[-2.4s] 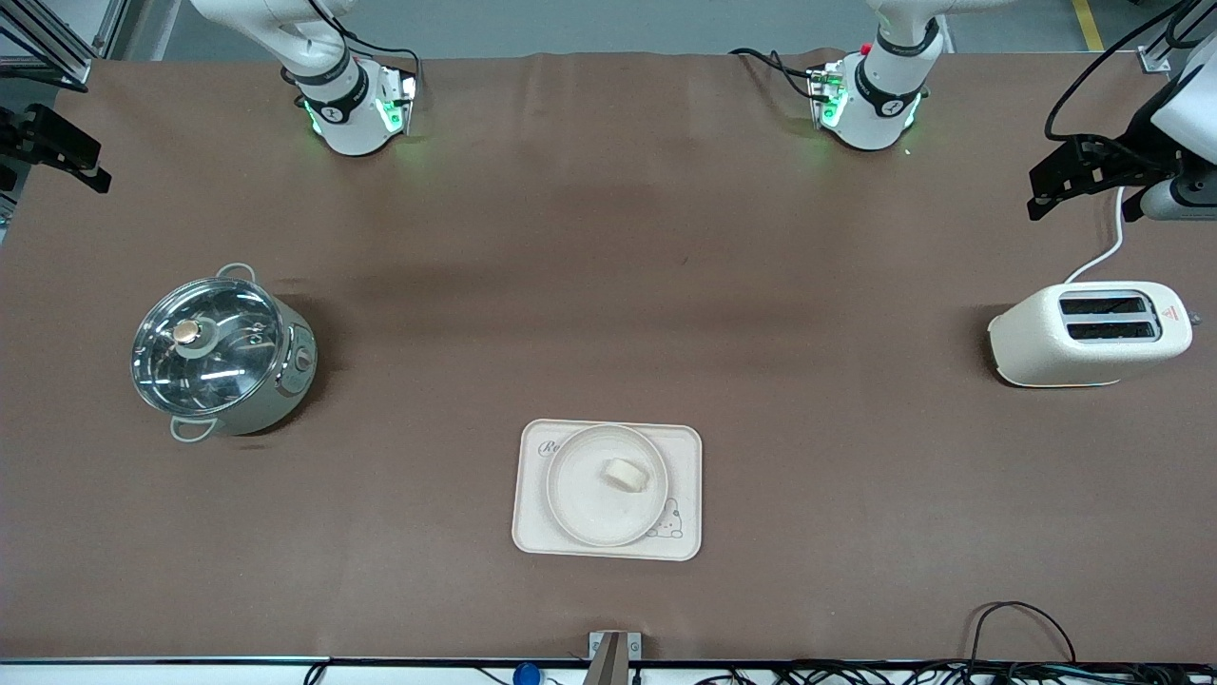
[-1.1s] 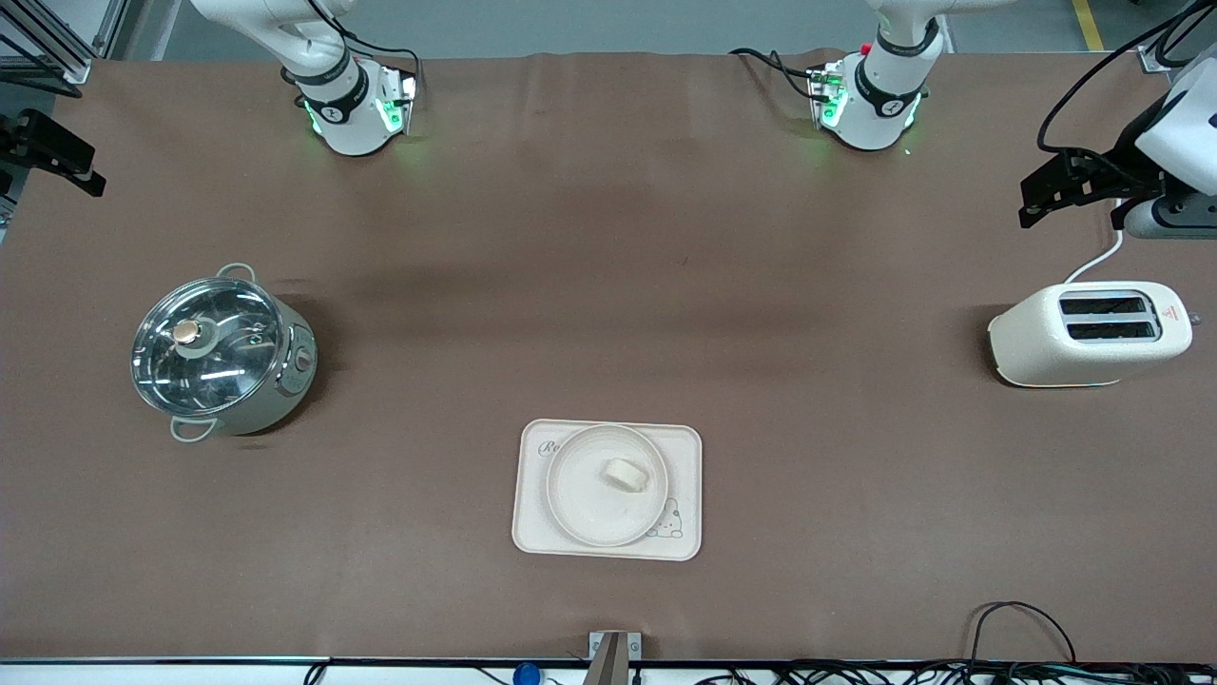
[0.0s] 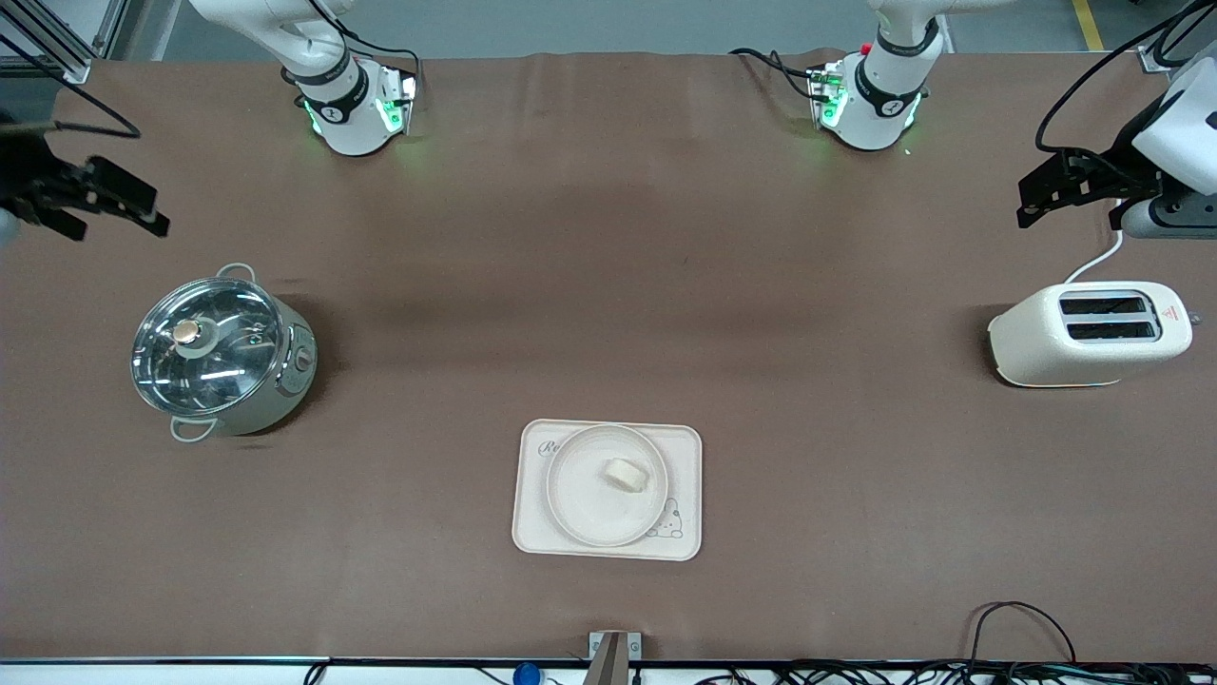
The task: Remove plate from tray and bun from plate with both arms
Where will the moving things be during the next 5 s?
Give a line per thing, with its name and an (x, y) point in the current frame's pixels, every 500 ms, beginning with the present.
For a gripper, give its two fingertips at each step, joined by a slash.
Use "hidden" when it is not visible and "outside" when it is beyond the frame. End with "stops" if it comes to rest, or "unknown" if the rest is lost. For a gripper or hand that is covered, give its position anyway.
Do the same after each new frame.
round cream plate: (607, 485) (607, 485) (607, 485) (607, 485) (607, 485) (607, 485) (607, 485) (607, 485) (608, 492) (620, 471) (624, 416)
small white bun: (626, 474) (626, 474) (626, 474) (626, 474) (626, 474) (626, 474) (626, 474) (626, 474) (631, 484) (644, 464) (649, 409)
robot's left gripper: (1022, 222)/(1107, 224) (1017, 234)/(1100, 235) (1021, 235)/(1104, 236) (1027, 234)/(1111, 234) (1031, 233)/(1115, 233) (1031, 233)/(1115, 233) (1028, 233)/(1112, 233) (1022, 234)/(1106, 235) (1022, 235)/(1105, 236) (1026, 235)/(1109, 236) (1009, 260)/(1089, 261)
robot's right gripper: (87, 231)/(164, 228) (232, 323)/(299, 323) (390, 392)/(448, 399) (466, 447)/(514, 462) (508, 472)/(551, 491) (535, 478)/(566, 489) (542, 482)/(560, 486) (547, 483)/(554, 485) (549, 486)/(552, 486) (558, 478)/(561, 479) (569, 416)/(571, 416)

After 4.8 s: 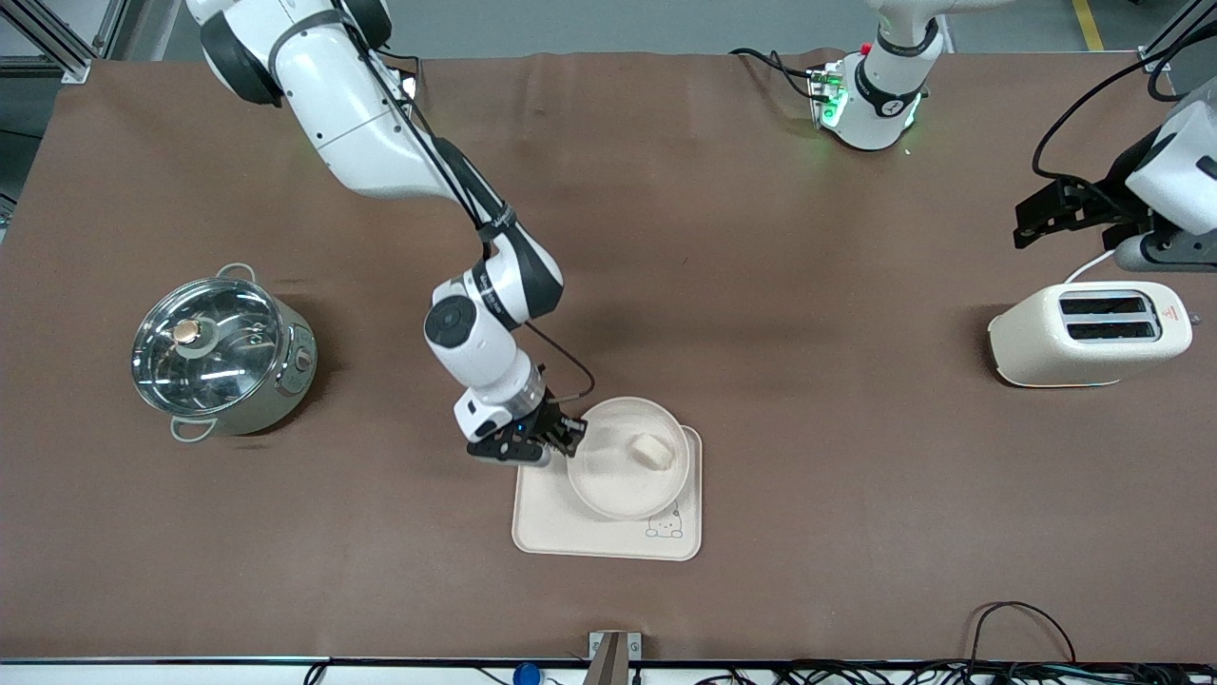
round cream plate: (627, 459) (619, 364) (609, 345) stops
small white bun: (652, 451) (644, 359) (630, 338) (629, 337) hidden hidden hidden hidden hidden hidden hidden
robot's left gripper: (1018, 243)/(1100, 244) (989, 275)/(1067, 278) (887, 310)/(957, 309) (767, 361)/(825, 344) (648, 358)/(691, 328) (606, 351)/(636, 315) (613, 348)/(638, 315) (621, 339)/(628, 330) (636, 381)/(643, 371) (797, 417)/(805, 407) (852, 414)/(863, 406)
robot's right gripper: (569, 452)/(571, 452) (564, 366)/(566, 366) (554, 346)/(558, 345) (530, 343)/(561, 345) (471, 317)/(521, 319) (298, 303)/(360, 313) (99, 326)/(175, 331) outside/(74, 303) (4, 293)/(94, 287) outside/(76, 281) outside/(54, 261)

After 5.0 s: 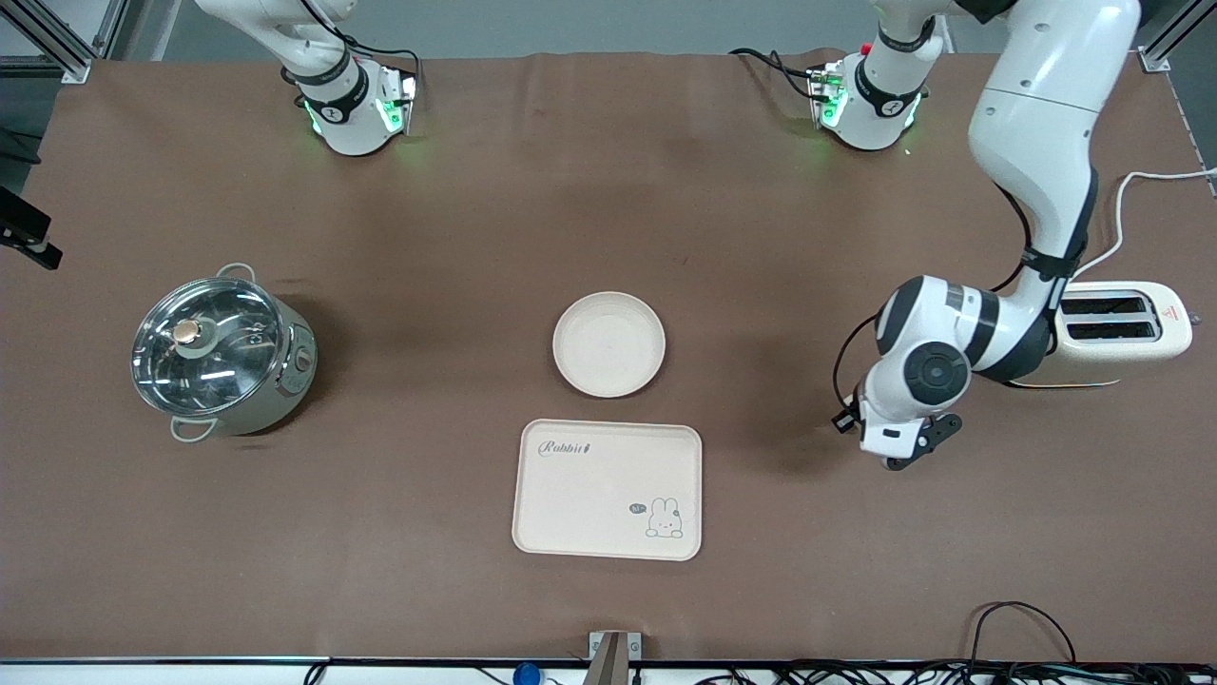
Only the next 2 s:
robot's left gripper: (851, 414)/(862, 406) (841, 413)/(862, 400) (868, 450)/(917, 424) (922, 392)/(989, 378) (989, 354)/(1071, 343)

